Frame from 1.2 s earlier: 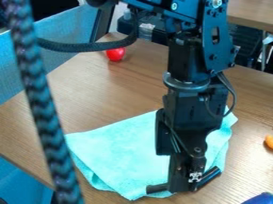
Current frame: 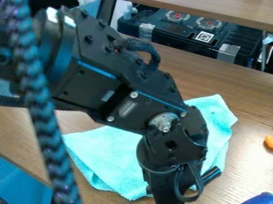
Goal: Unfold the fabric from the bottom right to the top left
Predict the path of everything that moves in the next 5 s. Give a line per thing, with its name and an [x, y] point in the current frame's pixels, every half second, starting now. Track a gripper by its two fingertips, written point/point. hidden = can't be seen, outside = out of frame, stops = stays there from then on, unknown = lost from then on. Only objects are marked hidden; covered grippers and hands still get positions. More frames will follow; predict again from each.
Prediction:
turquoise cloth: [152, 151] [152, 151] [152, 151] [152, 151] [152, 152] [153, 153] [154, 152] [153, 147] [152, 141] [150, 135] [151, 133]
black robot gripper: [174, 202]/[165, 202] [179, 202]/[166, 202] [183, 202]/[168, 202] [186, 202]/[168, 199] [177, 200]/[165, 195] [174, 174]/[163, 173] [161, 134]/[154, 133] [150, 113]/[143, 112] [142, 95]/[135, 94] [137, 81]/[130, 80] [133, 78]/[127, 76]

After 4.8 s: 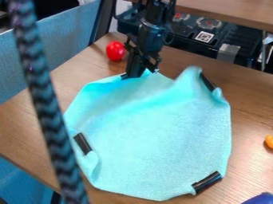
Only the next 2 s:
black robot gripper: [136, 78]/[129, 77] [131, 78]/[125, 77] [126, 75]/[119, 74] [120, 72]/[111, 68] [118, 72]/[106, 66]

